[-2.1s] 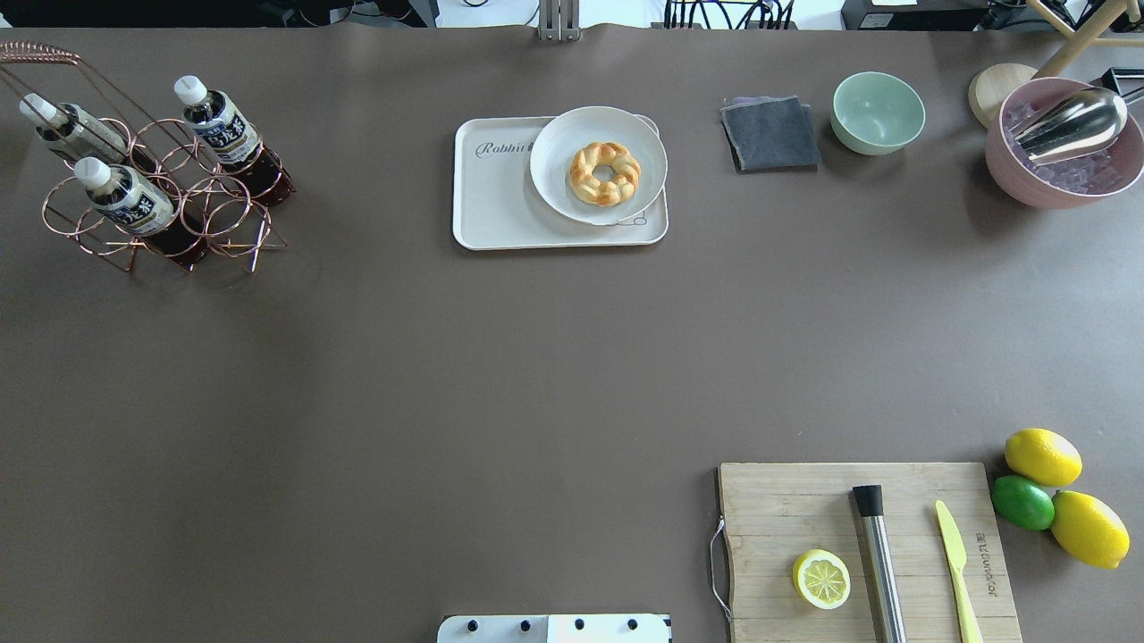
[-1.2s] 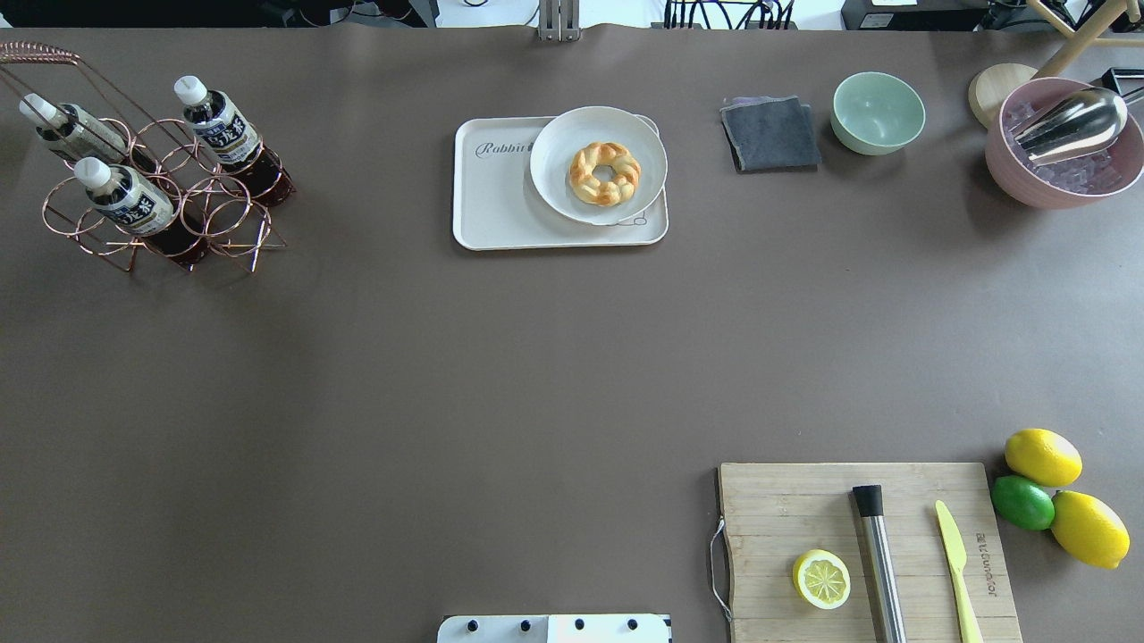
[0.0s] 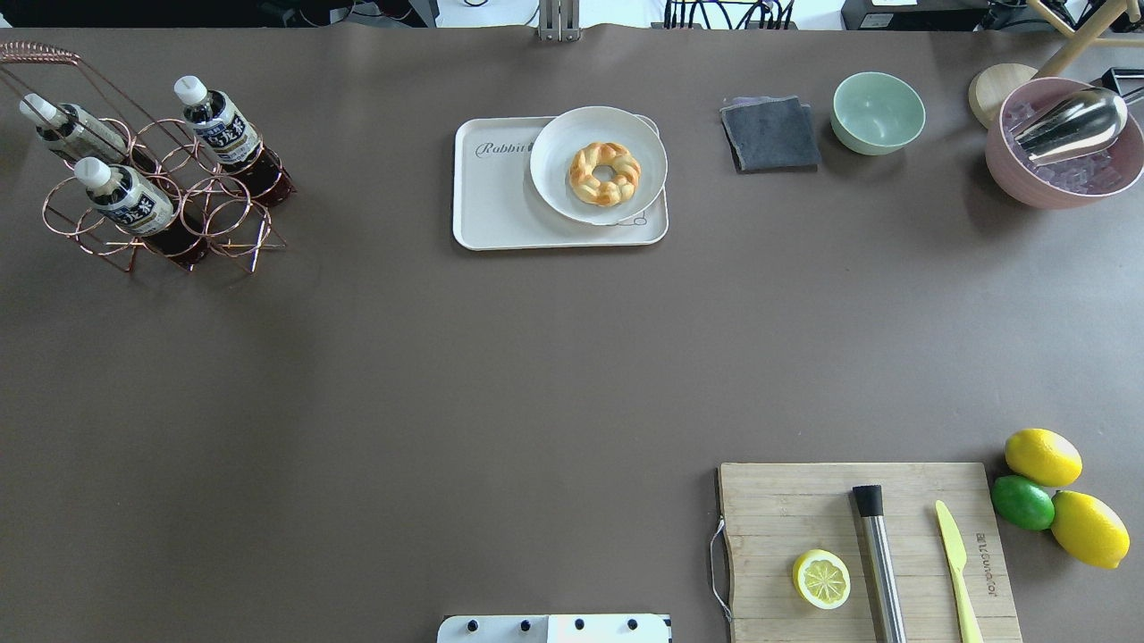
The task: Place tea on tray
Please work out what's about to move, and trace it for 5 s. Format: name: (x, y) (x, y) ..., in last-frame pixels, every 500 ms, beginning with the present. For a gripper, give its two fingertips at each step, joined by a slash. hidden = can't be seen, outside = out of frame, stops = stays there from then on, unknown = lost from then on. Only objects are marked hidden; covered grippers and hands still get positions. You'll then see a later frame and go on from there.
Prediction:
tea bottle with white cap: (145, 213) (145, 213) (145, 213) (145, 213) (145, 213) (145, 213) (145, 213) (145, 213) (139, 205) (110, 168) (69, 131)
robot's left gripper: outside outside outside outside outside (17, 172)/(94, 184) (59, 173)/(132, 186) (74, 171)/(136, 183) (78, 155)/(104, 159) (19, 90)/(46, 93) outside

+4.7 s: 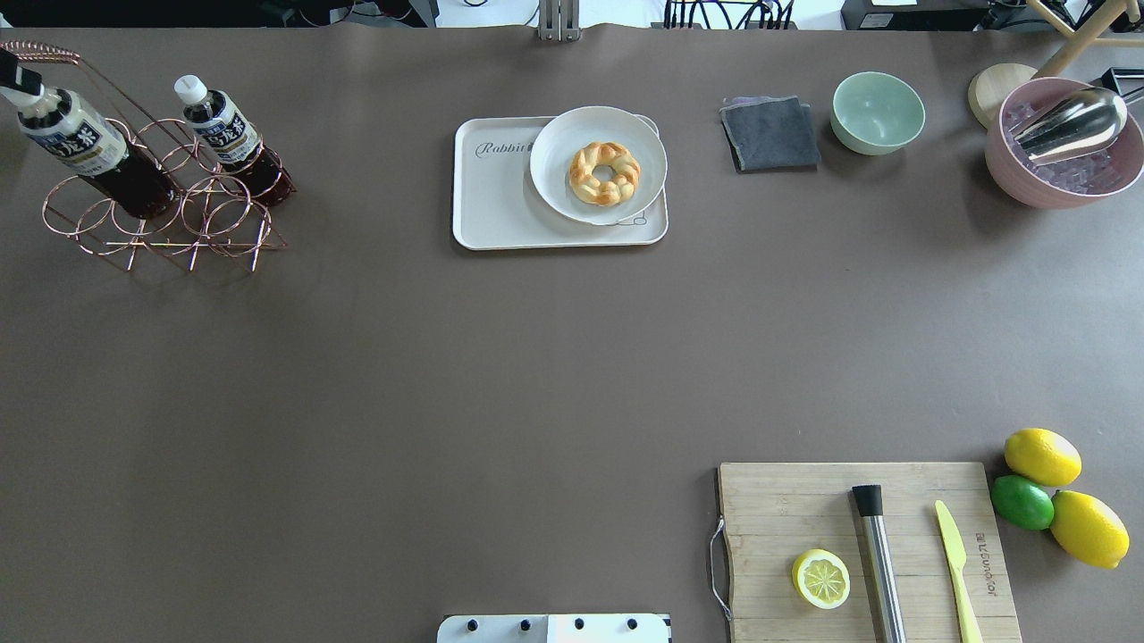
tea bottle with white cap: (97, 152) (53, 118) (187, 152) (403, 240) (530, 331) (559, 362) (566, 378) stops
robot's left gripper: outside outside (144, 77)/(178, 80) (389, 175)/(423, 180) (529, 282)/(559, 286) (550, 321)/(579, 326) (553, 332)/(581, 337) (532, 329)/(601, 340) (515, 305)/(599, 312) (414, 235)/(495, 241) (243, 157)/(320, 168)
robot's right gripper: outside outside outside outside outside outside outside outside outside (845, 202)/(927, 216) (648, 263)/(736, 282)

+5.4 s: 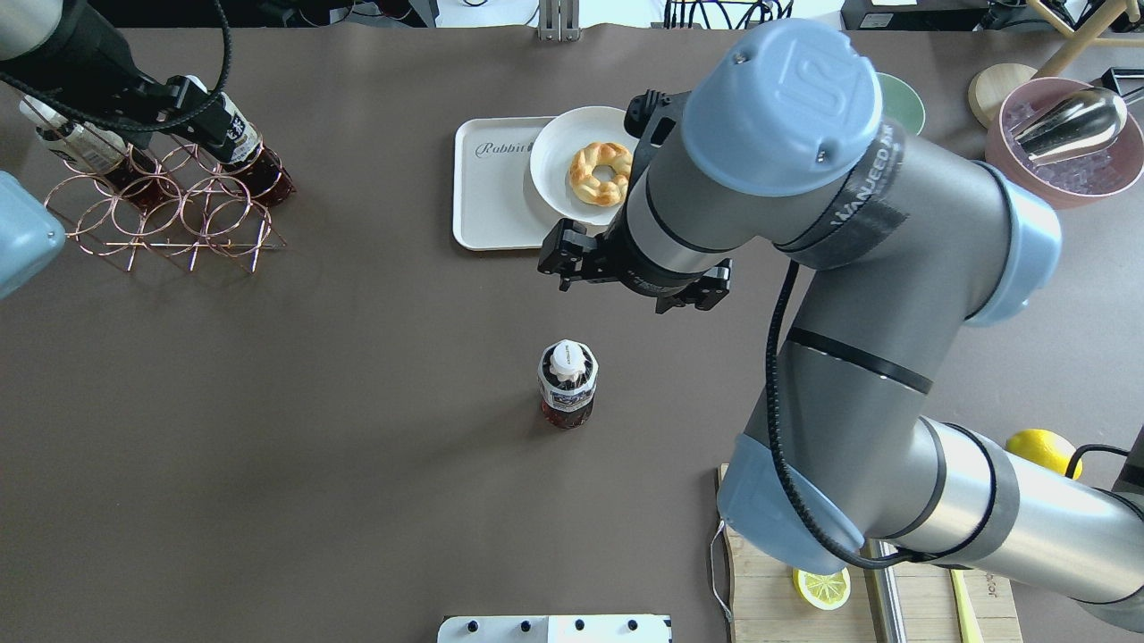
tea bottle with white cap: (567, 384) (567, 384) (567, 384) (566, 384) (561, 363) (556, 321) hidden hidden (490, 145) stops
robot's left gripper: (136, 139)/(214, 153) (118, 139)/(198, 154) (117, 139)/(197, 153) (114, 141)/(195, 155) (103, 141)/(185, 155) outside/(28, 144) outside outside outside stops
robot's right gripper: (555, 280)/(644, 299) (529, 307)/(607, 320) (541, 337)/(609, 342) (552, 343)/(581, 344) (545, 317)/(575, 319) (509, 214)/(539, 215) (449, 106)/(478, 108) (462, 82)/(488, 82) (460, 86)/(487, 86) (448, 81)/(500, 81) (522, 38)/(601, 35)

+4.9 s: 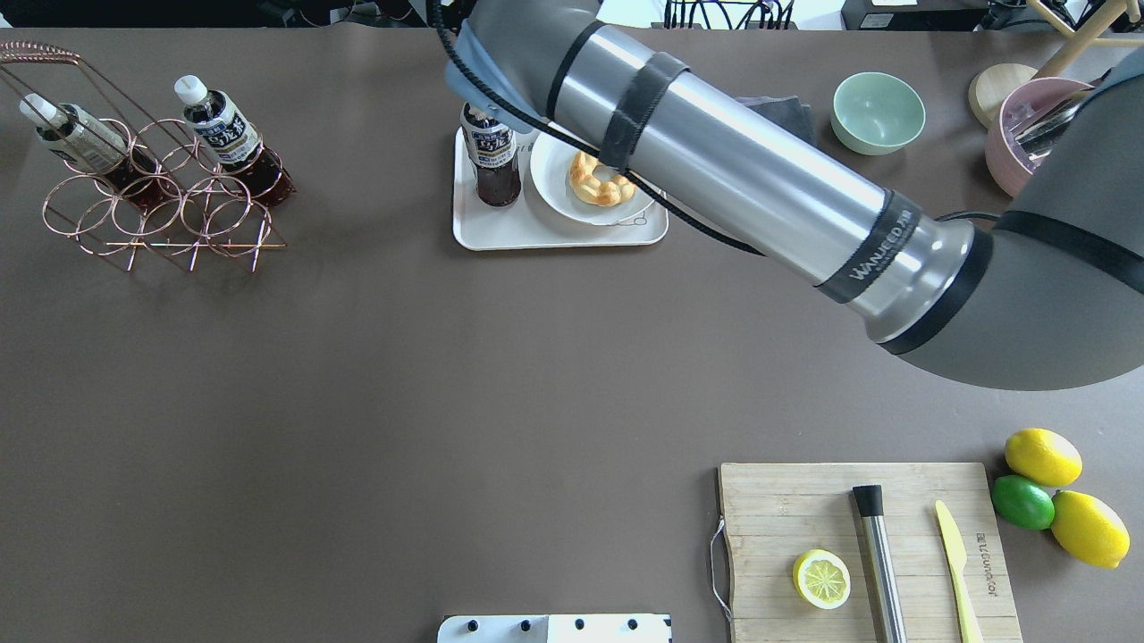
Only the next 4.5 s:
robot's right gripper: (497, 38)/(576, 36) (784, 75)/(862, 61) (1078, 126)/outside outside outside outside outside outside outside outside

